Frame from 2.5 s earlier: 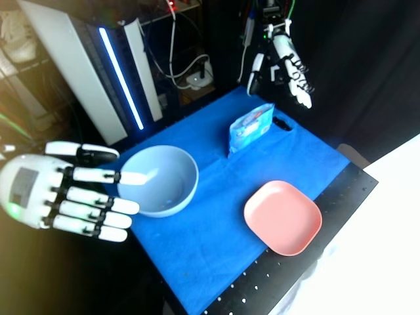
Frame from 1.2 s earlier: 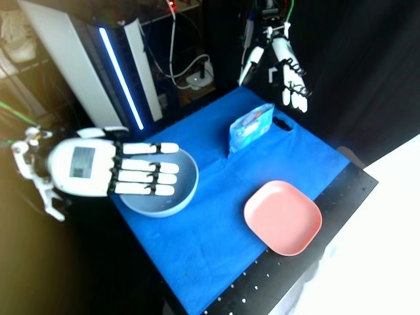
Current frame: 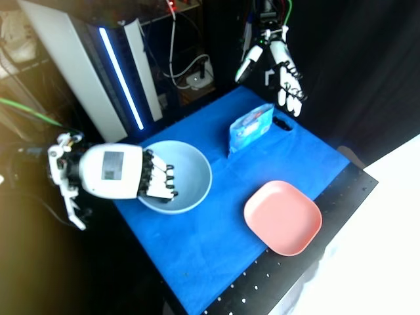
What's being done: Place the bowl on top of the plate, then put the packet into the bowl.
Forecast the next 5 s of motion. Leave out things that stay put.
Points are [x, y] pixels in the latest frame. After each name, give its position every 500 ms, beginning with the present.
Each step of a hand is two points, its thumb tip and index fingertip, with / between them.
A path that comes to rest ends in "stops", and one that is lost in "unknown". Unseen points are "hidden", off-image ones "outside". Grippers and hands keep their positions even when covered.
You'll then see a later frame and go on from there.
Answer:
light blue bowl: [173, 177] [171, 181] [169, 184] [174, 189] [203, 195] [250, 202] [281, 198] [284, 210] [295, 206] [299, 201] [299, 201]
left robot hand: [142, 155]/[172, 169] [146, 154]/[175, 166] [149, 153]/[178, 164] [157, 154]/[183, 164] [185, 158]/[207, 167] [233, 162]/[252, 168] [265, 160]/[280, 168] [270, 167]/[289, 180] [281, 163]/[317, 183] [258, 150]/[314, 173] [219, 129]/[277, 156]
right robot hand: [237, 81]/[281, 105] [237, 82]/[281, 104] [238, 82]/[282, 103] [238, 82]/[282, 102] [238, 82]/[283, 103] [239, 83]/[284, 103] [240, 84]/[284, 105] [238, 85]/[282, 107] [237, 85]/[280, 108] [236, 87]/[283, 108] [238, 95]/[286, 115]

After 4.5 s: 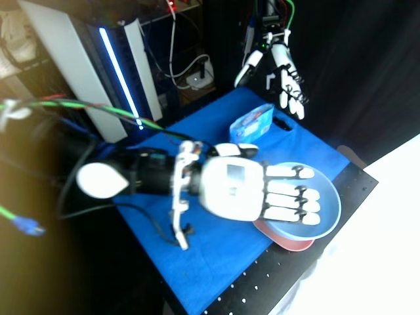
blue plastic packet: [251, 129] [251, 129] [251, 129] [246, 125] [255, 101] [280, 134] [300, 165] [302, 191] [303, 201] stops
left robot hand: [258, 150]/[314, 173] [219, 129]/[277, 156] [170, 119]/[215, 149] [164, 129]/[201, 160] [162, 131]/[198, 163] [162, 134]/[197, 163] [162, 135]/[195, 163] [160, 133]/[193, 162] [156, 135]/[188, 166] [131, 135]/[153, 169] [107, 137]/[115, 177]
right robot hand: [236, 87]/[283, 108] [238, 95]/[286, 115] [232, 111]/[271, 138] [247, 115]/[257, 130] [259, 86]/[261, 104] [282, 117]/[289, 139] [297, 143]/[313, 171] [284, 155]/[322, 189] [275, 131]/[332, 155] [260, 94]/[320, 103] [249, 72]/[308, 71]

